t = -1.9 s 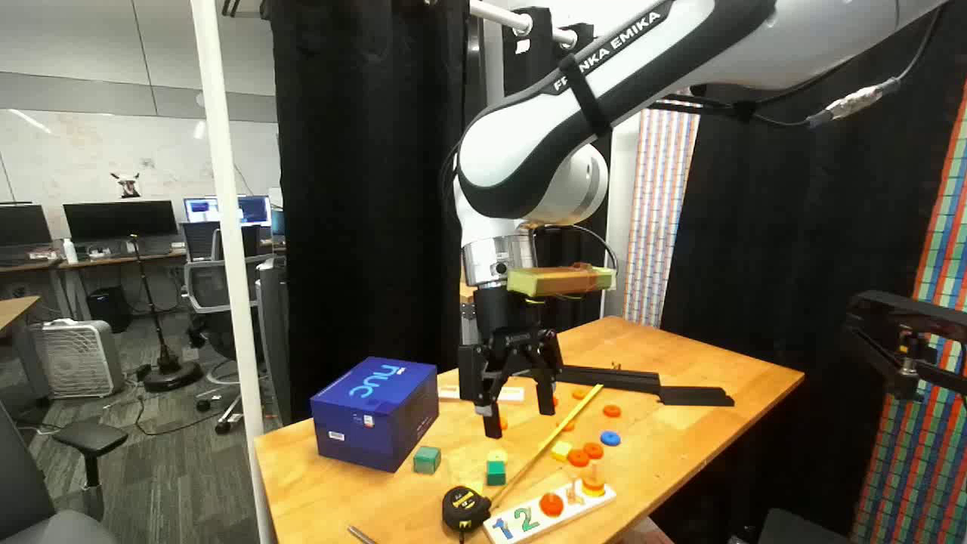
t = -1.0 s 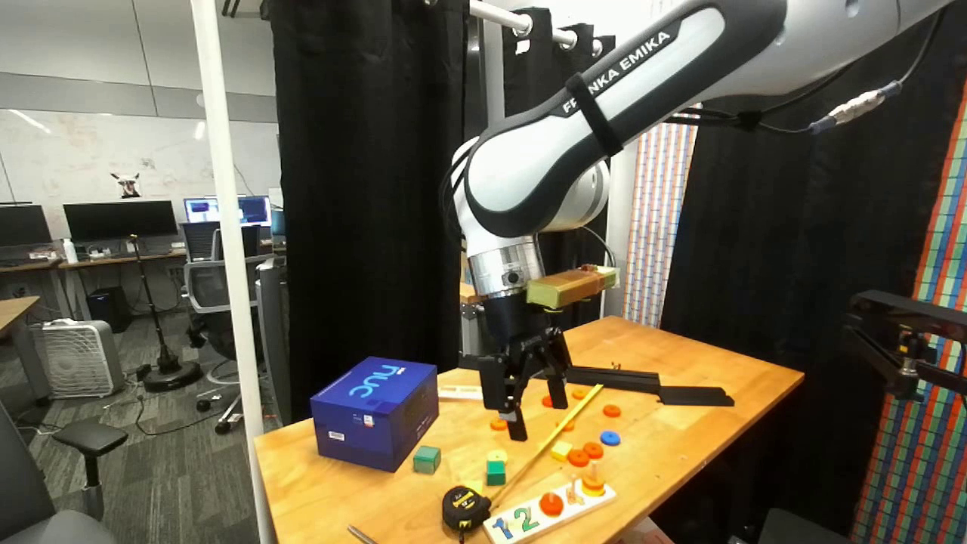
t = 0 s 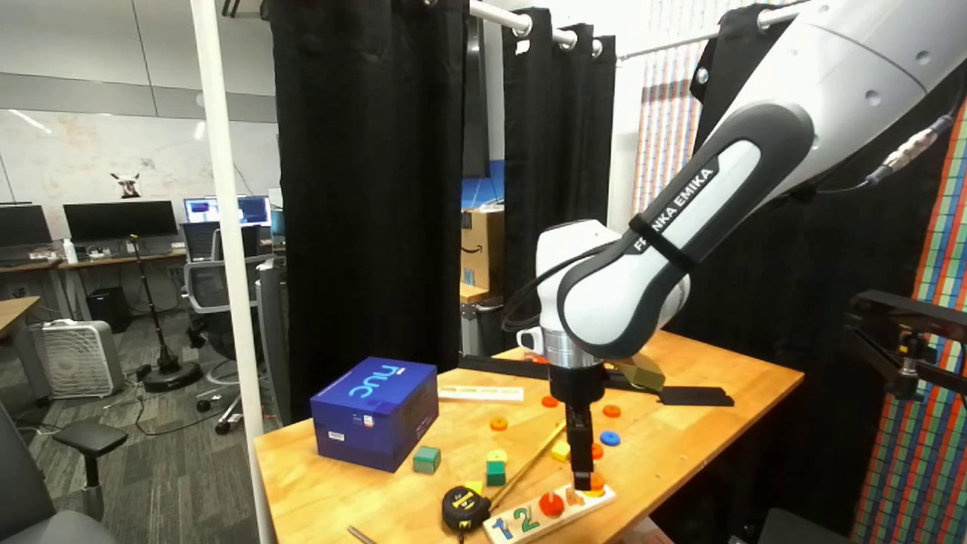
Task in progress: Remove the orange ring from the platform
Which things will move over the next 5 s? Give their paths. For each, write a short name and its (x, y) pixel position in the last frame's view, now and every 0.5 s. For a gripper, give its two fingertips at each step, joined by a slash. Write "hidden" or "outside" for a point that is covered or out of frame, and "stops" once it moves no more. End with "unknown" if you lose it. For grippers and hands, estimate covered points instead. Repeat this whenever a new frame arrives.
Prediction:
orange ring: (594, 482) (594, 482) (594, 482) (593, 482) (592, 481) (590, 480) (583, 468) (582, 466) (582, 453) (599, 430) (624, 429)
yellow ring: (594, 490) (594, 490) (594, 490) (593, 489) (592, 488) (590, 486) (583, 474) (582, 472) (582, 459) (599, 436) (623, 435)
wooden numbered peg board: (550, 512) (550, 512) (550, 512) (549, 512) (549, 511) (548, 510) (545, 505) (545, 503) (544, 498) (556, 483) (578, 474)
red ring: (551, 505) (551, 505) (551, 505) (551, 504) (550, 503) (550, 501) (548, 494) (548, 493) (547, 489) (559, 473) (580, 465)
gripper: (579, 447)/(583, 486) (582, 461)/(591, 501) (584, 454)/(595, 492) (583, 452)/(595, 487) (581, 452)/(593, 487) (580, 455)/(592, 487) (581, 465)/(586, 480) (580, 462)/(585, 477) (576, 447)/(581, 462) (596, 426)/(600, 441) (620, 425)/(622, 439)

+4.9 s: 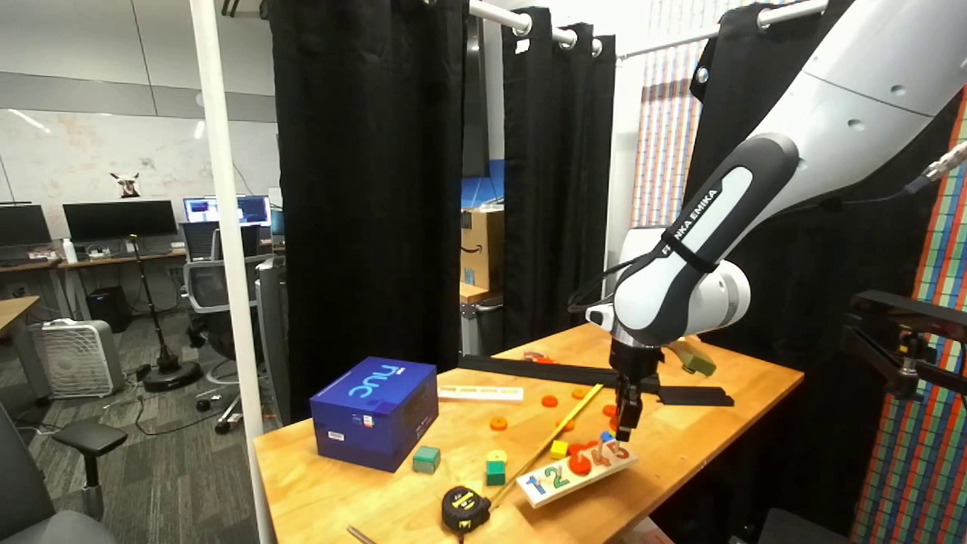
orange ring: (624, 428) (627, 437) (626, 447) (631, 440) (638, 429) (648, 422) (659, 437) stops
yellow ring: (623, 434) (627, 444) (626, 453) (631, 447) (637, 437) (646, 428) (659, 444) (662, 448) (661, 449) (654, 446) (650, 444)
gripper: (620, 424)/(622, 438) (627, 435)/(626, 449) (629, 444)/(625, 457) (633, 439)/(626, 452) (640, 430)/(633, 441) (650, 422)/(640, 431) (664, 440)/(650, 445) (668, 450)/(654, 454) (670, 446)/(654, 449) (668, 442)/(645, 445) (673, 432)/(637, 435)

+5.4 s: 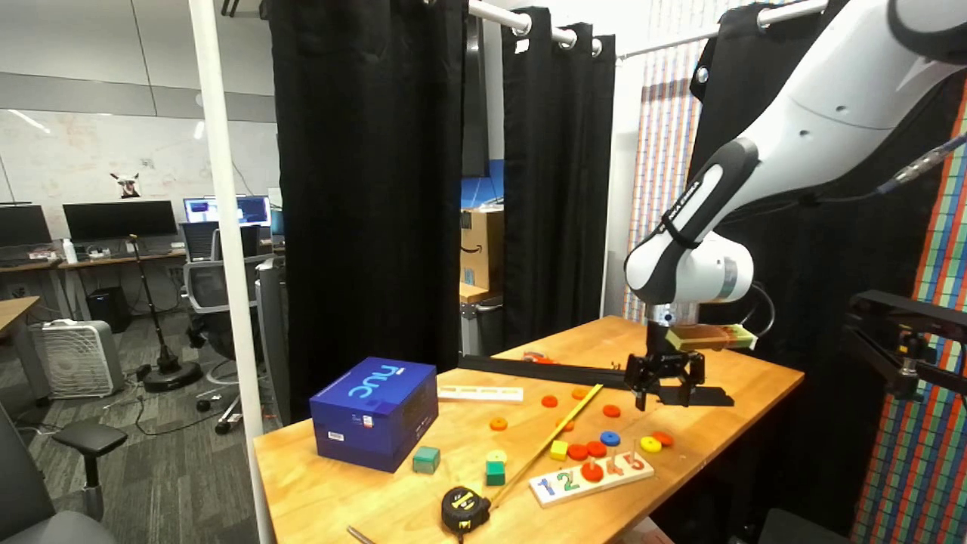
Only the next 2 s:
gripper: (682, 406)/(643, 410) (687, 378)/(651, 388) (701, 366)/(671, 383) (741, 370)/(704, 385) (749, 377)/(709, 393)

